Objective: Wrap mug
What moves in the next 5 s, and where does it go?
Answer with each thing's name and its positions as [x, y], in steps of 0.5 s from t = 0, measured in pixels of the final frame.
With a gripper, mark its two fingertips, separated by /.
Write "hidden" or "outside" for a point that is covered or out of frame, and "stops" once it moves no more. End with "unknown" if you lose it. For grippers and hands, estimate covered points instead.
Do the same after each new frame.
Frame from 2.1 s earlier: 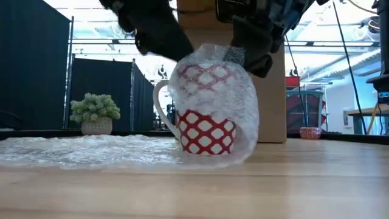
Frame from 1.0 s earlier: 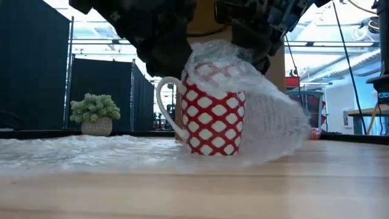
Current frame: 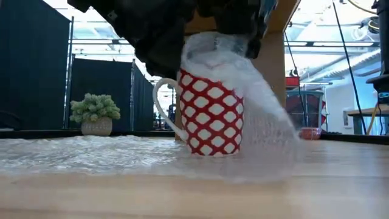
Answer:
red and white patterned mug: [207, 109] [214, 105] [214, 104] [209, 106] [210, 106] [211, 106] stops
bubble wrap sheet: [179, 127] [171, 125] [170, 125] [181, 124] [191, 121] [193, 123] [194, 123] [191, 130] [190, 135] [192, 136] [193, 142]
left gripper: [188, 75]/[181, 82] [195, 63]/[189, 72] [196, 53]/[191, 61] [191, 49]/[187, 58] [192, 49]/[186, 61] [200, 66]/[190, 74] stops
right gripper: [218, 50]/[247, 60] [224, 57]/[249, 63] [220, 60]/[242, 66] [209, 58]/[231, 65] [207, 52]/[233, 61] [220, 56]/[243, 63] [226, 40]/[244, 41] [226, 52]/[247, 57] [222, 51]/[248, 58] [222, 35]/[253, 37] [234, 48]/[251, 32]

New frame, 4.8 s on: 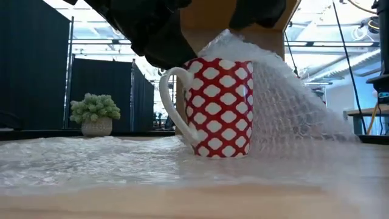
red and white patterned mug: [215, 106] [212, 105] [211, 106] [209, 104] [215, 102] [225, 105] [233, 106] [237, 106] [235, 106] [231, 107] [229, 108]
bubble wrap sheet: [194, 136] [190, 151] [199, 139] [196, 126] [199, 125] [202, 132] [201, 137] [198, 136] [196, 136] [194, 136] [192, 136]
left gripper: [202, 66]/[191, 72] [200, 69]/[187, 77] [185, 74]/[173, 83] [184, 51]/[163, 69] [195, 51]/[178, 65] [211, 52]/[197, 67] [211, 49]/[201, 66] [190, 41]/[187, 58] [122, 88]/[125, 93] [51, 141]/[60, 134] [49, 142]/[62, 137]
right gripper: [231, 28]/[263, 26] [238, 77]/[233, 40] [230, 43]/[238, 24] [245, 74]/[248, 36] [291, 116]/[280, 88] [282, 73]/[283, 57] [262, 55]/[270, 36] [247, 97]/[245, 58] [235, 101]/[237, 63] [225, 96]/[233, 64] [219, 96]/[231, 67]

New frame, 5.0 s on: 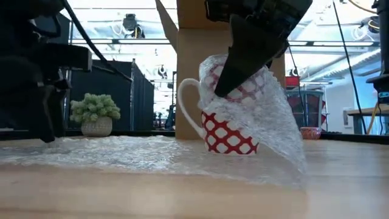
bubble wrap sheet: [192, 136] [181, 134] [170, 132] [186, 133] [182, 132] [151, 121] [162, 100] [171, 99] [177, 103] [180, 106] [179, 106]
left gripper: [49, 142]/[62, 137] [41, 137]/[55, 131] [33, 132]/[48, 125] [34, 138]/[49, 137] [55, 138]/[64, 132] [85, 87]/[91, 81] [104, 44]/[110, 40] [145, 46]/[151, 42] [193, 59]/[198, 55] [222, 67]/[227, 63] [222, 67]/[228, 63]
right gripper: [219, 96]/[231, 67] [218, 95]/[231, 67] [217, 94]/[232, 68] [216, 94]/[232, 68] [212, 91]/[231, 67] [209, 88]/[231, 66] [217, 60]/[249, 58] [220, 56]/[249, 57] [221, 59]/[243, 59] [230, 48]/[246, 43] [236, 32]/[249, 23]

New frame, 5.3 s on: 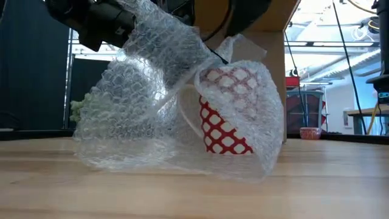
red and white patterned mug: [226, 110] [226, 110] [223, 110] [218, 110] [213, 110] stops
bubble wrap sheet: [179, 106] [181, 105] [181, 105] [185, 106] [190, 107] [187, 104] [182, 100] [177, 97] [176, 97] [176, 100] [180, 103]
left gripper: [222, 67]/[228, 63] [222, 67]/[228, 63] [226, 65]/[231, 60] [234, 64]/[240, 58] [243, 62]/[249, 56] [229, 62]/[246, 47] [210, 62]/[240, 37] [191, 62]/[233, 27] [185, 64]/[235, 28] [181, 62]/[214, 35] [179, 64]/[201, 41]
right gripper: [227, 37]/[237, 29] [269, 51]/[266, 12] [255, 78]/[266, 40] [253, 52]/[263, 27] [250, 26]/[261, 14] [250, 34]/[259, 26] [250, 50]/[258, 44] [250, 66]/[257, 62] [252, 66]/[258, 62] [253, 66]/[260, 63] [254, 62]/[260, 58]

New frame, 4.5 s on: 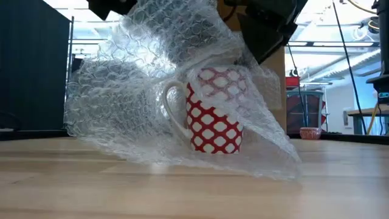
bubble wrap sheet: [176, 100] [180, 103] [185, 106] [188, 113] [190, 120] [184, 119] [184, 119] [184, 117] [184, 117] [185, 119] [190, 119]
left gripper: [181, 62]/[214, 35] [179, 64]/[201, 41] [182, 68]/[199, 50] [196, 70]/[205, 63] [201, 71]/[208, 65] [204, 69]/[211, 63] [205, 67]/[212, 60] [213, 53]/[216, 41] [196, 53]/[198, 48] [190, 80]/[203, 66] [195, 79]/[205, 65]
right gripper: [253, 66]/[260, 63] [254, 62]/[260, 58] [244, 41]/[250, 40] [233, 50]/[243, 48] [217, 92]/[225, 91] [210, 92]/[218, 94] [210, 92]/[218, 95] [210, 92]/[218, 96] [210, 92]/[218, 96] [206, 96]/[213, 100] [223, 68]/[229, 69]

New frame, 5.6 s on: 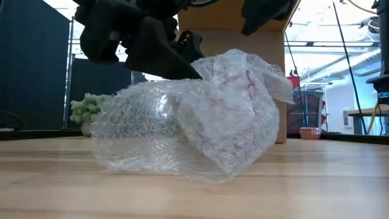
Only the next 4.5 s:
red and white patterned mug: [218, 109] [218, 109] [218, 109] [217, 108] [216, 108] [216, 108] [215, 107] [215, 107] [201, 108] [202, 109]
bubble wrap sheet: [196, 119] [196, 119] [196, 119] [193, 119] [193, 119] [201, 118] [208, 116] [212, 116] [186, 118] [173, 119]
left gripper: [202, 79]/[207, 64] [204, 77]/[207, 63] [204, 77]/[207, 63] [203, 66]/[209, 58] [203, 61]/[209, 56] [203, 78]/[206, 64] [204, 90]/[205, 69] [205, 92]/[205, 70] [209, 81]/[201, 59] [202, 89]/[199, 67]
right gripper: [244, 35]/[249, 32] [245, 47]/[255, 55] [230, 60]/[253, 66] [235, 69]/[258, 76] [238, 71]/[261, 78] [239, 47]/[255, 47] [245, 40]/[256, 39] [258, 60]/[269, 62] [248, 97]/[256, 102] [275, 75]/[281, 78]

